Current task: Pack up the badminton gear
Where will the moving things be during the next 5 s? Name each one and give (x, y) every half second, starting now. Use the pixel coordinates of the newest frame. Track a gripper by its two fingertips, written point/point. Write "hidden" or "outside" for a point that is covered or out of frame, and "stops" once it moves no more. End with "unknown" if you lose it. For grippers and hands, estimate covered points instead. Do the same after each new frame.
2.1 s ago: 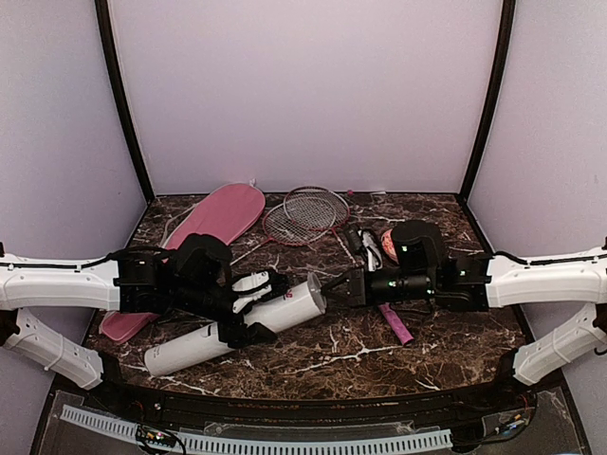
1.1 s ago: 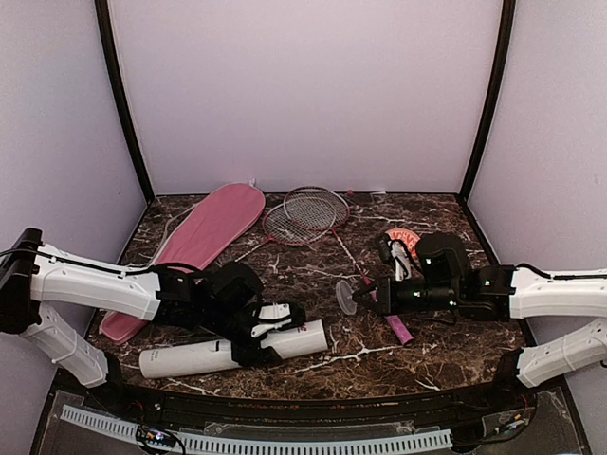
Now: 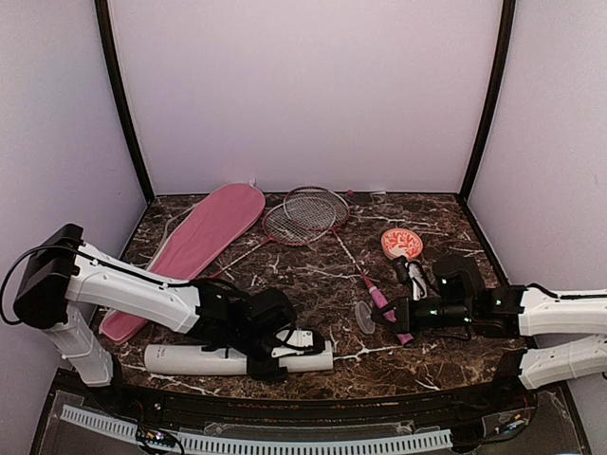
white shuttlecock tube: (239, 358) (238, 350) (237, 341) (237, 340) (237, 341) (236, 341) (237, 342) stops
clear round plastic lid: (364, 318) (356, 318) (347, 318) (336, 319) (334, 320) (331, 320) (329, 319) (327, 317) (326, 319) (326, 323) (330, 324)
robot's left gripper: (285, 348)/(286, 376) (280, 321)/(284, 352) (278, 321)/(283, 352) (279, 322)/(283, 353) (279, 322)/(283, 354) (279, 323)/(283, 354) (279, 323)/(283, 354) (279, 323)/(284, 354) (277, 324)/(282, 356) stops
robot's right gripper: (373, 316)/(373, 316) (371, 323)/(371, 323) (356, 316)/(356, 316) (346, 317)/(346, 317) (342, 319)/(343, 319) (339, 318)/(340, 318) (337, 316)/(337, 316) (334, 316)/(335, 316) (330, 320)/(330, 320) (330, 323)/(330, 322) (327, 328)/(328, 328)

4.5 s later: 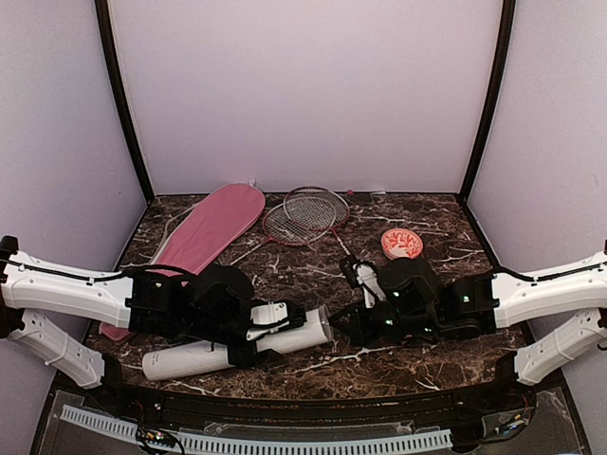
white shuttlecock tube: (236, 346) (235, 346) (234, 346) (229, 349) (224, 351) (221, 354) (218, 357) (217, 357) (225, 351) (230, 347) (232, 345)
clear round plastic lid: (326, 323) (329, 324) (331, 325) (326, 329) (322, 332) (316, 335) (310, 337) (309, 336) (315, 323) (331, 332) (349, 352)
robot's left gripper: (278, 327)/(282, 358) (278, 329)/(282, 360) (279, 328)/(283, 359) (279, 330)/(285, 360) (272, 333)/(277, 363) (268, 336)/(273, 365) (261, 340)/(266, 369) (260, 340)/(266, 367) (265, 330)/(271, 358) (276, 323)/(283, 351) (276, 322)/(283, 351)
robot's right gripper: (330, 322)/(331, 322) (327, 329)/(328, 328) (324, 326)/(325, 325) (324, 327)/(325, 327) (316, 332)/(317, 332) (312, 334)/(312, 334) (303, 338)/(304, 337) (303, 337)/(303, 337) (308, 322)/(316, 319) (323, 302)/(336, 298) (336, 307)/(348, 305)

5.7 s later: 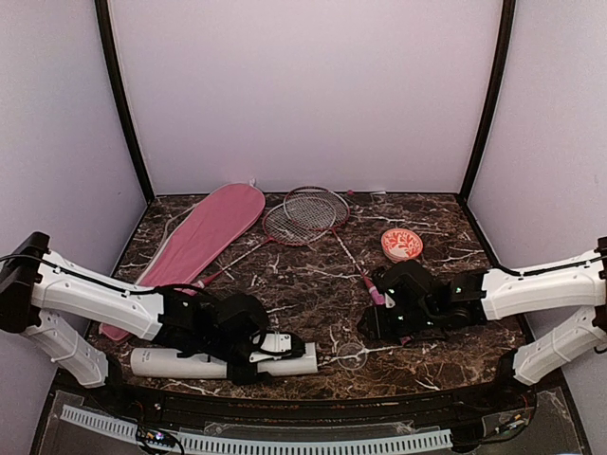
clear round plastic lid: (352, 355) (352, 355) (352, 355) (352, 355) (351, 355) (350, 353) (348, 352) (349, 351) (347, 350) (351, 343) (350, 344)
robot's left gripper: (270, 349)/(272, 379) (283, 345)/(285, 381) (286, 342)/(288, 379) (284, 346)/(284, 383) (284, 349)/(285, 386) (287, 346)/(290, 381) (280, 359)/(283, 390) (278, 361)/(281, 389) (279, 362)/(281, 388) (281, 347)/(282, 373) (280, 355)/(282, 380)
robot's right gripper: (359, 326)/(378, 324) (358, 329)/(377, 327) (356, 330)/(377, 329) (359, 340)/(373, 338) (359, 344)/(369, 342) (361, 348)/(364, 347) (364, 346)/(365, 346) (364, 342)/(364, 342) (354, 354)/(355, 354) (357, 344)/(358, 344) (361, 348)/(362, 348)

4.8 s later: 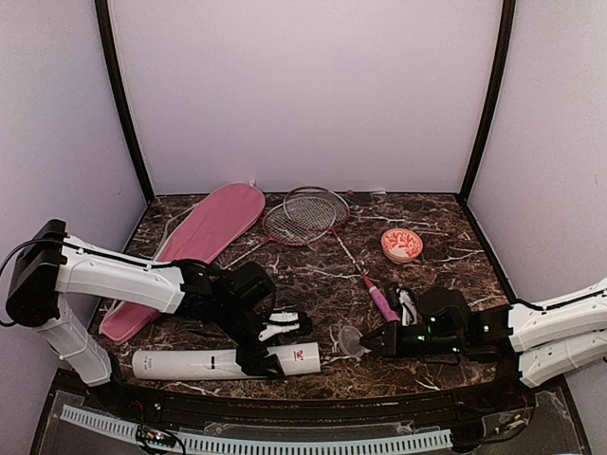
white shuttlecock tube: (227, 363) (228, 362) (230, 356) (230, 354) (232, 351) (233, 349) (233, 349) (230, 351) stops
clear round plastic lid: (352, 341) (346, 347) (341, 339) (334, 336) (329, 333) (327, 330) (325, 329) (322, 330) (321, 334) (322, 340) (322, 342)
robot's left gripper: (280, 351)/(282, 377) (281, 350)/(283, 375) (282, 338)/(284, 364) (282, 336)/(284, 363) (282, 333)/(284, 360) (282, 330)/(285, 358) (283, 330)/(285, 357) (281, 331)/(284, 358) stops
robot's right gripper: (362, 340)/(363, 340) (355, 347)/(356, 347) (356, 336)/(356, 336) (344, 336)/(345, 336) (334, 334)/(334, 334) (333, 331)/(333, 332) (331, 333)/(331, 333) (325, 332)/(325, 332) (324, 336)/(324, 336) (324, 339)/(325, 338) (325, 343)/(325, 343)

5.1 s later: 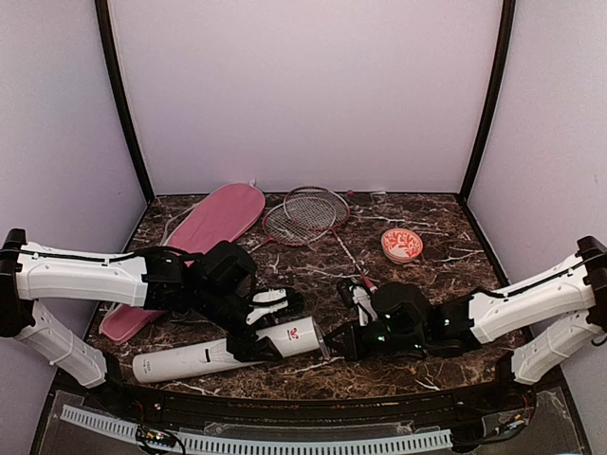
white shuttlecock tube: (226, 352) (226, 353) (224, 353) (223, 353) (223, 355) (223, 355) (223, 355) (223, 356) (223, 358) (218, 361) (218, 363)
clear round plastic lid: (322, 341) (318, 336) (316, 335) (315, 334) (315, 333) (314, 331) (314, 330) (313, 328) (312, 326) (307, 331) (308, 335)
robot's left gripper: (277, 332)/(281, 359) (277, 333)/(280, 360) (277, 334)/(280, 361) (275, 334)/(280, 360) (275, 334)/(280, 360) (275, 333)/(281, 358) (274, 334)/(281, 359) (273, 333)/(281, 358) (273, 333)/(282, 357) (268, 337)/(277, 360) (267, 341)/(277, 363)
robot's right gripper: (324, 341)/(325, 341) (322, 337)/(322, 337) (320, 337)/(321, 337) (318, 336)/(319, 336) (318, 334)/(318, 334) (319, 331)/(319, 331) (316, 331)/(317, 330) (315, 328)/(315, 328) (311, 327)/(311, 327) (304, 331)/(304, 331) (302, 337)/(303, 337)

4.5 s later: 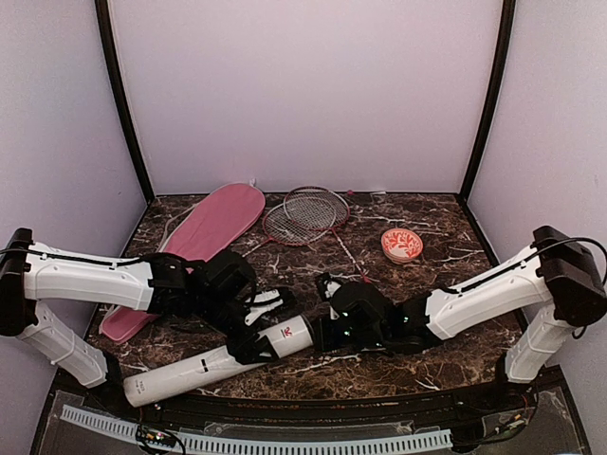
white shuttlecock tube: (218, 361) (218, 363) (218, 365) (232, 351) (236, 342) (236, 340) (227, 346) (223, 351) (227, 357) (231, 362) (231, 363)
clear round plastic lid: (307, 331) (308, 335) (309, 339) (322, 323) (323, 309) (322, 306) (314, 317) (313, 327) (319, 341) (324, 353) (324, 353)
robot's left gripper: (268, 337)/(277, 360) (267, 341)/(276, 363) (269, 344)/(277, 366) (285, 324)/(290, 350) (282, 314)/(287, 343) (282, 313)/(287, 341) (276, 320)/(281, 347) (270, 326)/(277, 352) (280, 343)/(287, 367) (277, 341)/(286, 372) (269, 342)/(279, 379)
robot's right gripper: (304, 331)/(305, 331) (302, 337)/(303, 336) (304, 341)/(304, 341) (322, 304)/(341, 300) (338, 296)/(359, 296) (316, 306)/(331, 301) (293, 320)/(308, 314) (286, 318)/(303, 320) (297, 338)/(317, 342) (302, 348)/(323, 352) (306, 352)/(328, 356)

